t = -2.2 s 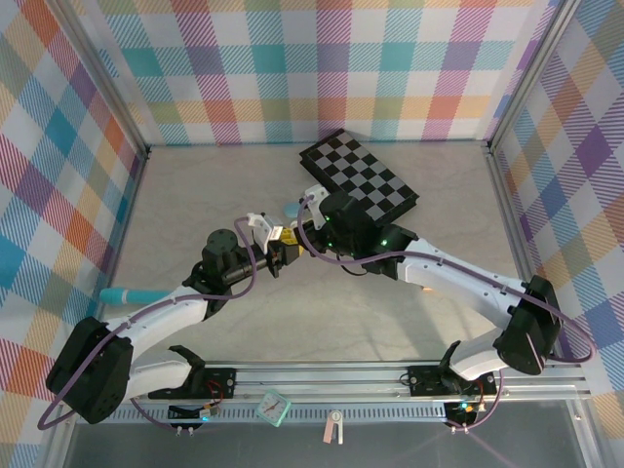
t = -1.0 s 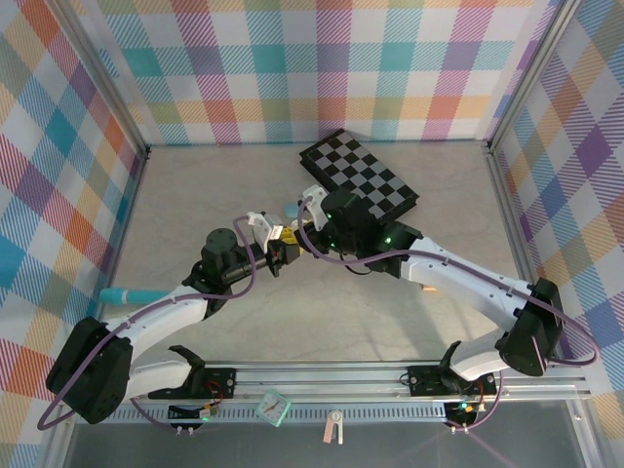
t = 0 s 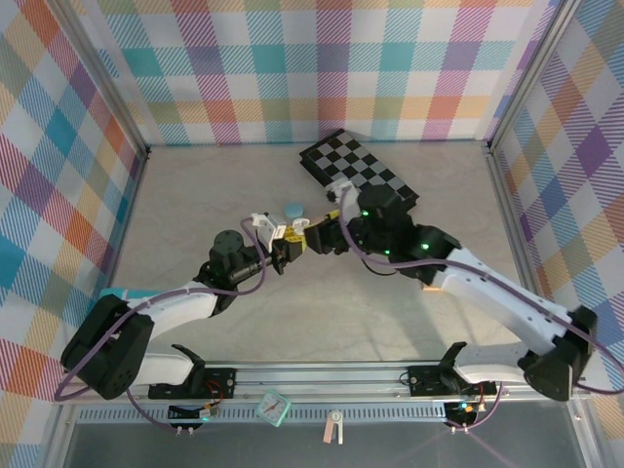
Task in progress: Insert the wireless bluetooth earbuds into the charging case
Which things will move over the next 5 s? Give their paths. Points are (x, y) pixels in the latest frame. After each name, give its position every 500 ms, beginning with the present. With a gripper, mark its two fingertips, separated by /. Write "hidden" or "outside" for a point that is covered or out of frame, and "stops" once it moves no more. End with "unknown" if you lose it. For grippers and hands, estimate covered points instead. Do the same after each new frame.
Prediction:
white charging case: (300, 226) (293, 225) (290, 225) (290, 225) (289, 225) (288, 225) (287, 226) (286, 227) (287, 229) stops
robot's left gripper: (303, 232)/(306, 236) (292, 230)/(296, 233) (291, 230)/(294, 234) (290, 230)/(294, 234) (290, 231)/(294, 234) (288, 230)/(292, 234) (288, 231)/(292, 234) (286, 231)/(290, 235) (287, 233)/(291, 237) stops
robot's right gripper: (306, 229)/(325, 218) (354, 219)/(373, 222) (349, 225)/(363, 228) (349, 225)/(362, 227) (346, 230)/(358, 230) (345, 233)/(356, 233) (341, 238)/(354, 237) (344, 235)/(357, 233) (346, 242)/(356, 240) (348, 241)/(356, 240) (351, 241)/(358, 240)

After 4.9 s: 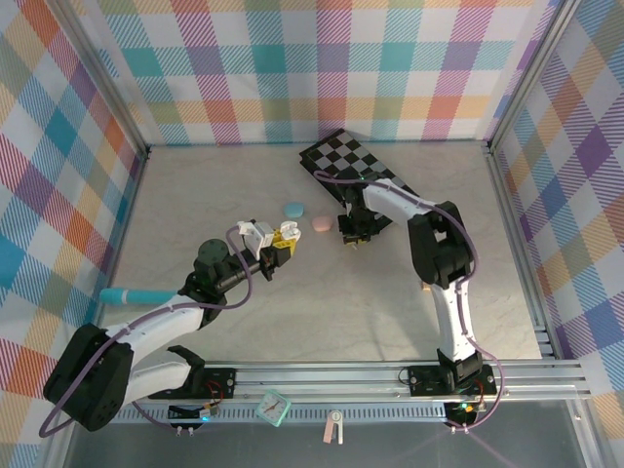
white charging case: (290, 231) (302, 228) (323, 217) (337, 211) (339, 211) stops
white earbud: (354, 245) (358, 231) hidden hidden hidden hidden hidden hidden (342, 207) stops
robot's left gripper: (290, 235)/(293, 239) (303, 235)/(307, 239) (325, 219)/(329, 223) (341, 218)/(345, 222) (343, 217)/(348, 221) (343, 217)/(347, 221) (343, 216)/(348, 219) (343, 214)/(347, 217) stops
robot's right gripper: (350, 243)/(357, 242) (352, 219)/(359, 219) (344, 204)/(351, 205) (340, 206)/(345, 206) (339, 205)/(345, 206) (340, 206)/(345, 207) (342, 206)/(348, 206) (341, 208)/(351, 209) (350, 203)/(363, 205) (353, 208)/(360, 209) (347, 214)/(355, 214)

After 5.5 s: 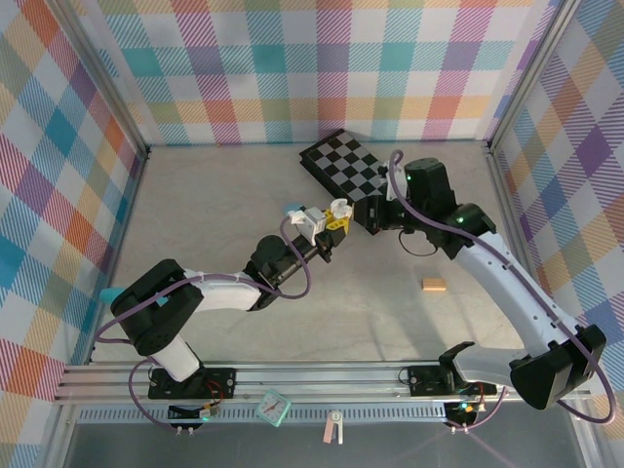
white charging case: (340, 209) (339, 208) (338, 207) (339, 212) (342, 218) (342, 222) (330, 229) hidden (319, 273) stops
robot's left gripper: (343, 214)/(347, 218) (343, 215)/(347, 219) (342, 214)/(346, 218) (342, 212)/(346, 216) (342, 222)/(346, 227) (341, 222)/(344, 227) (328, 223)/(332, 227) (321, 260)/(326, 262) (308, 272)/(325, 278) (271, 225)/(304, 237) (199, 235)/(233, 234)
robot's right gripper: (354, 210)/(363, 210) (353, 205)/(360, 206) (346, 211)/(352, 211) (338, 215)/(351, 215) (336, 195)/(360, 196) (338, 217)/(364, 216) (359, 234)/(387, 222) (359, 262)/(383, 237) (362, 259)/(387, 233) (388, 222)/(422, 214) (422, 225)/(455, 227)

